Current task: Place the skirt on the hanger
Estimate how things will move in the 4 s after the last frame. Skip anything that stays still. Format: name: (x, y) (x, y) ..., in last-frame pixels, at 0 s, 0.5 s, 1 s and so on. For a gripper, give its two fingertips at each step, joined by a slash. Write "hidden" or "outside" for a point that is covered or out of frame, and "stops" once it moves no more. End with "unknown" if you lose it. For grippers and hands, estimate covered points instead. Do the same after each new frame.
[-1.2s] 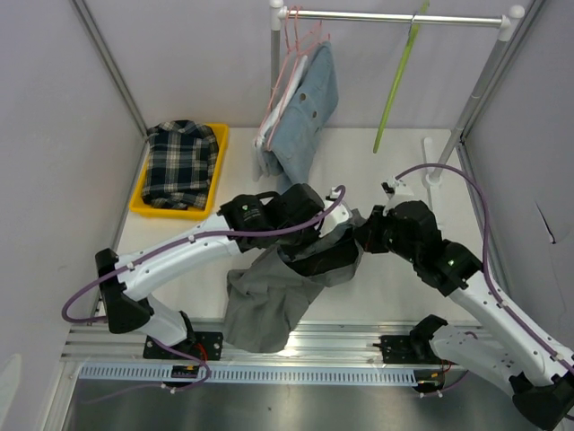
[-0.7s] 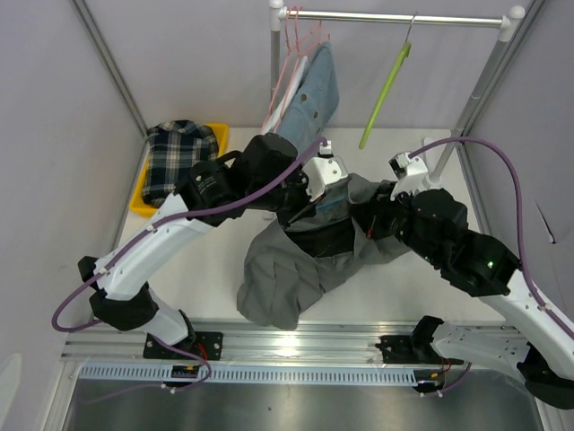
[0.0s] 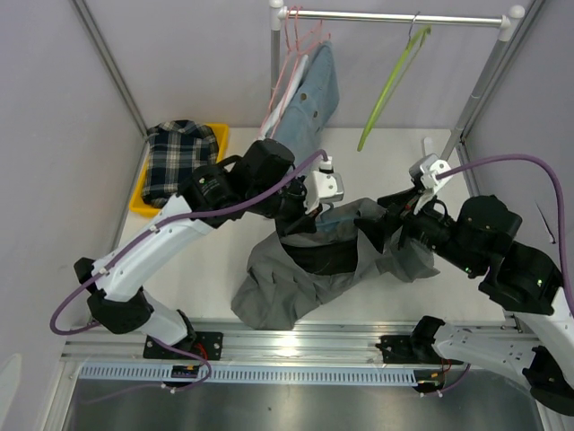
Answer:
grey pleated skirt: (325, 263) (322, 267) (323, 269) (356, 253) (405, 217) (425, 139) (429, 121) (430, 128) (437, 133)
blue hanger: (335, 223) (331, 223) (330, 221) (366, 194) (429, 147) (462, 68) (461, 41) (465, 52) (467, 58)
green hanger: (395, 83) (395, 82) (396, 81) (395, 83) (400, 79) (392, 84) (403, 85) (409, 88) (401, 86)
robot's left gripper: (315, 228)/(316, 228) (312, 232)/(312, 233) (313, 221)/(313, 224) (287, 153)/(307, 174) (275, 153)/(296, 171) (274, 178)/(293, 196) (277, 187)/(294, 204) (275, 191)/(292, 209) (259, 187)/(279, 204)
robot's right gripper: (354, 218)/(376, 199) (340, 228)/(358, 204) (343, 235)/(345, 232) (376, 226)/(379, 224) (430, 180)/(434, 180) (456, 104)/(460, 105) (460, 65)/(463, 66) (453, 85)/(469, 91) (437, 149)/(465, 167)

